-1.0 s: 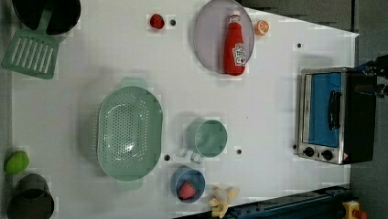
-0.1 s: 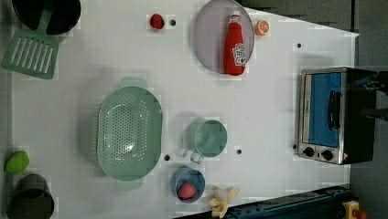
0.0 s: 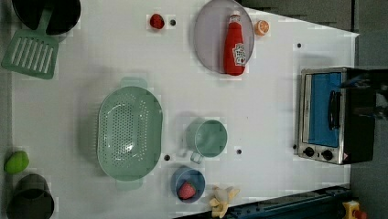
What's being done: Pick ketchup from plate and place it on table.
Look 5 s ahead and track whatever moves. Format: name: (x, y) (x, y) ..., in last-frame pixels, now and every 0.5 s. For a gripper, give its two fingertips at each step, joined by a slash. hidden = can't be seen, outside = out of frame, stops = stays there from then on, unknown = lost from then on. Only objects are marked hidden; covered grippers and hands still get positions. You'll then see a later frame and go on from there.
red ketchup bottle: (235, 45) (235, 45) (235, 45) (235, 45) (235, 46) (236, 44) (236, 42) (239, 42) (266, 40) (335, 39) (325, 83)
black robot gripper: (340, 87)/(353, 113) (286, 83)/(306, 100) (267, 65)/(288, 77) (248, 49)/(269, 55) (228, 51)/(246, 55) (221, 49)/(238, 52) (223, 45)/(237, 48) (225, 44)/(240, 48) (251, 41)/(265, 46) (318, 38)/(332, 43) (308, 84)/(323, 88)

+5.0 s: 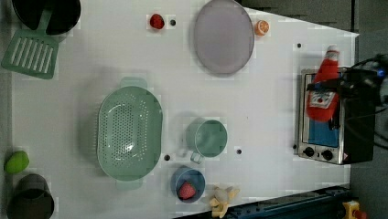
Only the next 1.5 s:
red ketchup bottle: (324, 87) (289, 108) (260, 115) (252, 118)
black robot gripper: (307, 88)/(322, 91) (275, 109)/(289, 112) (255, 115)/(271, 121) (265, 105)/(285, 113)

